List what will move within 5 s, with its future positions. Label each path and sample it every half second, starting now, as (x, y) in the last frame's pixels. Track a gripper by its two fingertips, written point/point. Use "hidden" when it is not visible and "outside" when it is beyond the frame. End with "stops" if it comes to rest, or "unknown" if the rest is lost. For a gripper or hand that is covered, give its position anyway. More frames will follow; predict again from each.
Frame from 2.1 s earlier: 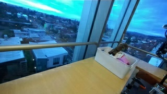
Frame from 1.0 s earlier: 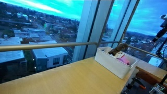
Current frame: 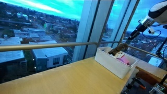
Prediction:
brown plush animal: (118, 49) (118, 49) (118, 49) (118, 50) (120, 53) (121, 56) (119, 60) (116, 61) (111, 56) (108, 65) (108, 78)
gripper: (131, 40)/(129, 40) (126, 43)/(124, 43) (123, 47)/(120, 47) (121, 50)/(120, 51) (123, 53)/(123, 53) (123, 57)/(123, 57) (122, 62)/(122, 63) (120, 61)/(120, 62) (114, 52)/(114, 53) (112, 51)/(112, 53) (118, 42)/(117, 44)

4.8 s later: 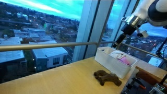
white towel: (117, 56) (117, 56) (117, 56) (117, 56) (117, 56) (117, 56) (116, 56) (116, 56) (116, 57) (116, 55) (114, 47)
pink garment: (123, 61) (123, 61) (123, 61) (123, 61) (123, 61) (123, 61) (123, 61) (124, 61) (124, 62) (123, 60) (121, 55)
gripper: (114, 45)/(114, 47) (125, 41)/(123, 42) (124, 44)/(122, 46) (121, 49)/(118, 50) (124, 51)/(120, 52) (121, 46)/(118, 46) (120, 52)/(118, 53) (118, 58)/(115, 60) (117, 60)/(115, 62) (117, 59)/(116, 60) (118, 48)/(118, 48)

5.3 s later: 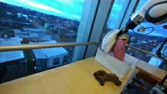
white towel: (111, 40) (103, 26) (96, 40) (93, 54) (76, 80) stops
pink garment: (119, 49) (114, 41) (110, 58) (108, 69) (96, 91) stops
gripper: (117, 38)/(117, 38) (112, 22)/(112, 22) (106, 34)/(106, 34) (104, 44)/(104, 45) (109, 40)/(106, 42) (120, 38)/(116, 39) (123, 48)/(119, 50) (120, 55)/(116, 57) (118, 62)/(114, 64) (116, 64)/(114, 65) (117, 60)/(116, 60)

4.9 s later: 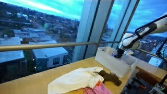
purple checkered cloth: (117, 60) (117, 56) (112, 44) (104, 36) (94, 39) (92, 46) (80, 79) stops
gripper: (116, 61)/(115, 62) (118, 52)/(117, 52) (116, 33)/(116, 33) (111, 16)/(111, 15) (106, 7)/(106, 6) (103, 14)/(103, 14) (108, 25)/(105, 25) (120, 35)/(115, 35) (123, 47)/(118, 48) (117, 54)/(113, 55) (117, 61)/(112, 62)

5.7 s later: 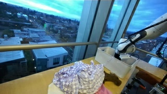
peach cloth: hidden hidden (113, 50) (108, 38) (101, 39) (81, 81) hidden hidden hidden hidden hidden
gripper: (116, 65)/(112, 66) (115, 63)/(113, 63) (112, 48)/(112, 48) (108, 34)/(108, 34) (99, 35)/(99, 35) (98, 44)/(94, 44) (111, 36)/(106, 35) (120, 47)/(115, 46) (116, 56)/(112, 56) (111, 60)/(106, 60) (109, 63)/(106, 63)

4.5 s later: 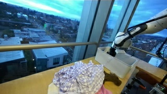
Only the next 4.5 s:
dark garment: (111, 58) (111, 59) (113, 57) (117, 52) (116, 39) (110, 39) (104, 45) (98, 60) (92, 76) (92, 76)
gripper: (111, 59)/(106, 60) (109, 63)/(106, 63) (112, 59)/(111, 59) (117, 46)/(116, 46) (118, 29)/(117, 28) (112, 20)/(111, 19) (104, 29)/(102, 29) (104, 35)/(101, 35) (113, 34)/(108, 33) (120, 40)/(115, 40)

